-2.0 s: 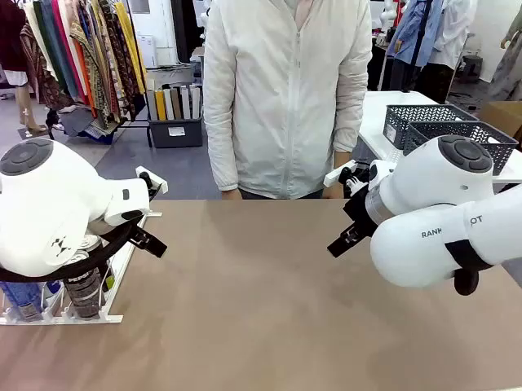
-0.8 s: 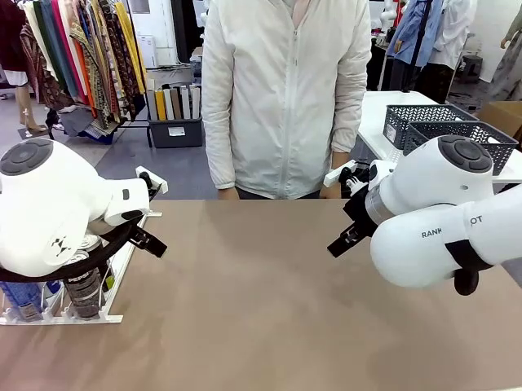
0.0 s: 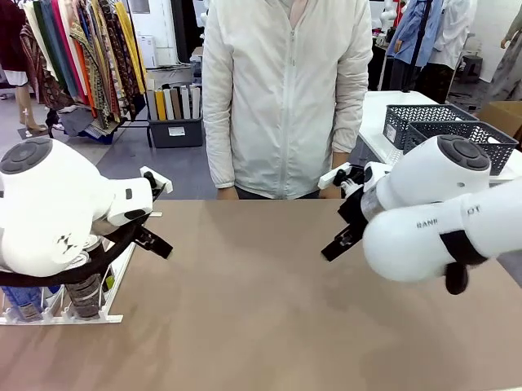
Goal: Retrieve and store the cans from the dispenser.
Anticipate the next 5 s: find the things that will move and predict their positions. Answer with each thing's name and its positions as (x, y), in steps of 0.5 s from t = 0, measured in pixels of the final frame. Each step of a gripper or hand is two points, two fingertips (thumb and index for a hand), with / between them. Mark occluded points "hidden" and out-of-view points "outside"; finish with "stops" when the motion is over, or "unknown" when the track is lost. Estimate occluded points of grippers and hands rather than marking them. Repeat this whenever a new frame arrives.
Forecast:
dark gray plastic basket: (460, 148) (460, 148) (460, 148) (464, 152) (469, 156) (445, 195) (420, 229) (411, 243) stops
hand on the left: (239, 211)/(232, 222) (248, 212)/(241, 223) (360, 190)/(355, 197) (389, 173)/(390, 179) (417, 156)/(426, 162) (372, 160)/(383, 177) (358, 184)/(359, 205) (327, 196)/(323, 216) (285, 201)/(278, 215) (227, 211)/(219, 222) (225, 214)/(219, 225)
hand on the right: (320, 198)/(325, 210) (323, 197)/(328, 209) (362, 169)/(367, 177) (387, 153)/(391, 155) (412, 138)/(416, 134) (413, 154)/(421, 152) (409, 181)/(417, 178) (386, 193)/(394, 193) (350, 194)/(357, 201) (321, 195)/(326, 207) (300, 197)/(306, 209)
robot's left gripper: (171, 255)/(145, 239) (142, 181)/(127, 191) outside outside outside outside (55, 238)/(5, 238) (67, 243)/(18, 240) (85, 251)/(37, 253) (92, 275)/(45, 278) (100, 276)/(54, 280)
robot's right gripper: (348, 239)/(323, 258) (376, 217)/(369, 209) outside outside outside stops

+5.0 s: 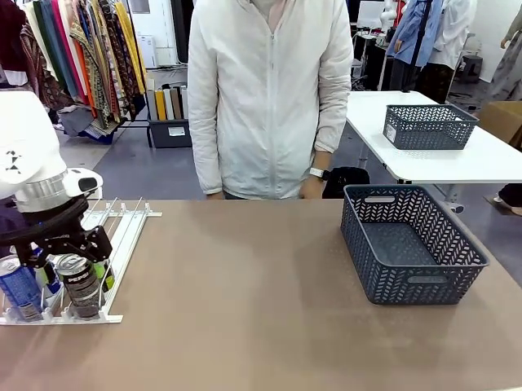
black Pepsi can: (81, 284) (81, 284) (80, 285) (53, 268) (30, 243) (20, 218) (74, 212) (223, 234) (255, 257) stops
black Pepsi can: (93, 262) (93, 262) (93, 262) (87, 275) (82, 284) stops
hand on the left: (225, 214)/(219, 225) (214, 218)/(208, 228) outside outside outside outside outside outside outside outside outside
hand on the right: (300, 197)/(306, 209) (314, 204)/(319, 216) (314, 201)/(319, 213) (312, 199)/(318, 211) (317, 199)/(323, 211) (328, 200)/(333, 211) (335, 201)/(340, 212) stops
robot's left gripper: (100, 276)/(54, 280) (100, 278)/(59, 280) (95, 280)/(65, 281) (83, 267)/(51, 267) (17, 210)/outside (11, 183)/outside (58, 175)/(23, 177) (235, 228)/(210, 225) (267, 257)/(245, 248) stops

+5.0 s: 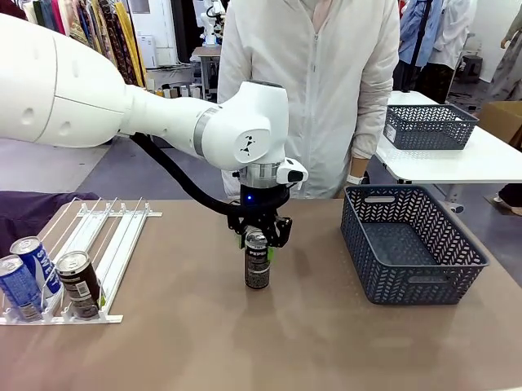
black Pepsi can: (258, 259) (258, 259) (258, 259) (258, 259) (338, 200) (401, 213) stops
hand on the left: outside outside (247, 173)/(247, 182) (280, 244)/(245, 264) (346, 173)/(357, 192) (405, 191)/(423, 206) (397, 195)/(396, 209) (267, 201)/(262, 213) (216, 215)/(209, 225) outside (218, 218)/(211, 228)
hand on the right: (337, 201)/(342, 213) (336, 202)/(342, 213) (335, 203)/(341, 214) (338, 199)/(343, 209) (338, 196)/(343, 207) (334, 196)/(340, 207) (335, 196)/(341, 208) (322, 200)/(327, 211) (316, 200)/(321, 212) stops
robot's left gripper: (270, 258)/(246, 248) (276, 215)/(240, 203) (126, 125)/(100, 141) outside outside outside outside (76, 249)/(38, 255) (83, 247)/(43, 251) (89, 243)/(44, 245) (95, 262)/(50, 264)

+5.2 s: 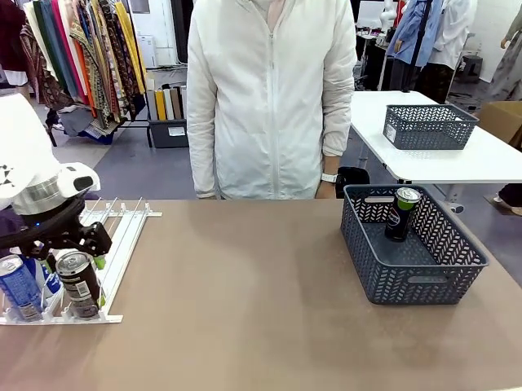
black Pepsi can: (81, 284) (81, 284) (81, 284) (81, 284) (70, 262) (58, 239) (89, 228) (129, 219) (170, 210) (265, 235) (276, 254)
hand on the left: (218, 218)/(211, 228) (227, 217)/(220, 227) (236, 215)/(229, 226) (245, 213)/(238, 225) stops
hand on the right: (316, 202)/(321, 213) (323, 202)/(329, 213) (330, 201)/(336, 213) (338, 201)/(343, 213) stops
robot's left gripper: (100, 267)/(57, 268) (103, 270)/(61, 272) (103, 275)/(60, 276) (101, 275)/(60, 276) (95, 279)/(67, 279) (83, 251)/(53, 251) (47, 189)/(11, 191) (51, 192)/(17, 194) (180, 203)/(150, 201) (284, 234)/(259, 225) (291, 252)/(267, 244)

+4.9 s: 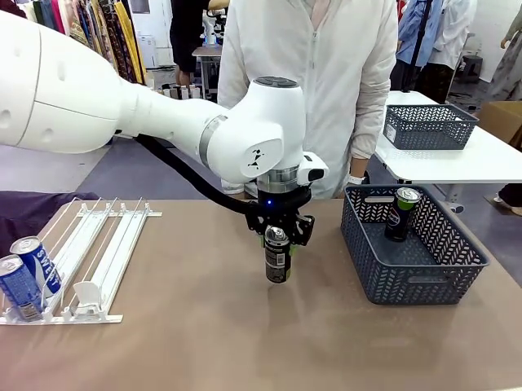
black Pepsi can: (277, 254) (272, 255) (272, 257) (272, 259) (272, 259) (327, 216) (360, 215) (380, 224) stops
hand on the left: (246, 213)/(239, 225) (246, 213)/(239, 225) (257, 201)/(251, 210) (268, 189)/(263, 196) (283, 216)/(255, 232) (335, 188)/(327, 206) (372, 193)/(371, 208) (384, 202)/(381, 213) (313, 179)/(309, 188) outside outside
hand on the right: (338, 202)/(343, 213) (338, 202)/(343, 213) (339, 202)/(344, 213) (340, 202)/(345, 213) (342, 198)/(348, 209) (341, 193)/(346, 205) (338, 192)/(344, 204) (334, 193)/(340, 204) (321, 197)/(327, 209) (316, 200)/(322, 212) (317, 203)/(323, 214)
robot's left gripper: (292, 253)/(268, 245) (287, 254)/(263, 246) (288, 256)/(259, 246) (286, 203)/(246, 194) (156, 127)/(130, 144) outside outside outside outside outside outside

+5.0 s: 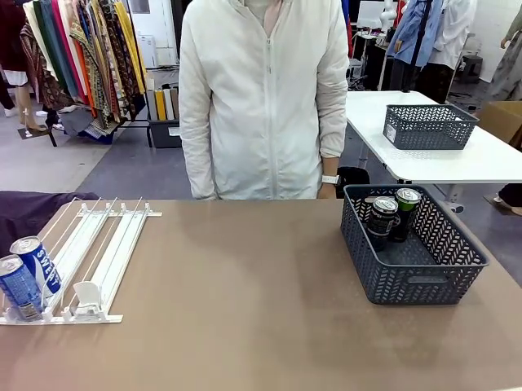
dark gray plastic basket: (412, 245) (412, 245) (412, 245) (420, 235) (449, 191) (467, 153) stops
black Pepsi can: (402, 214) (402, 214) (402, 214) (406, 208) (424, 175) (439, 147) stops
black Pepsi can: (380, 224) (380, 224) (380, 224) (387, 216) (422, 181) (455, 153) (456, 152) stops
blue Pocari Sweat can: (20, 288) (20, 288) (20, 288) (20, 288) (20, 288) (20, 288) (18, 282) (7, 260) hidden hidden (145, 223)
blue Pocari Sweat can: (37, 267) (37, 267) (37, 267) (37, 267) (37, 267) (38, 266) (37, 268) (29, 276) (22, 288) stops
hand on the left: outside (246, 202)/(243, 213) (318, 185)/(317, 198) (359, 189)/(360, 215) (404, 168)/(414, 181) (454, 149)/(465, 155) (458, 149)/(468, 155) (427, 158)/(435, 165) (285, 200)/(279, 211) (211, 211)/(205, 222) outside
hand on the right: (317, 203)/(323, 214) (356, 192)/(364, 199) (420, 182)/(434, 191) (416, 185)/(431, 189) (418, 152)/(431, 151) (418, 128)/(425, 124) (416, 127)/(421, 124) (405, 140)/(410, 139) (336, 198)/(342, 208) (312, 199)/(318, 210) (315, 199)/(321, 211)
robot's left gripper: outside (2, 256)/outside (19, 265)/outside (32, 277)/outside (34, 279)/outside (28, 281)/(3, 283) (27, 280)/(1, 281) outside outside outside (112, 212)/(89, 208)

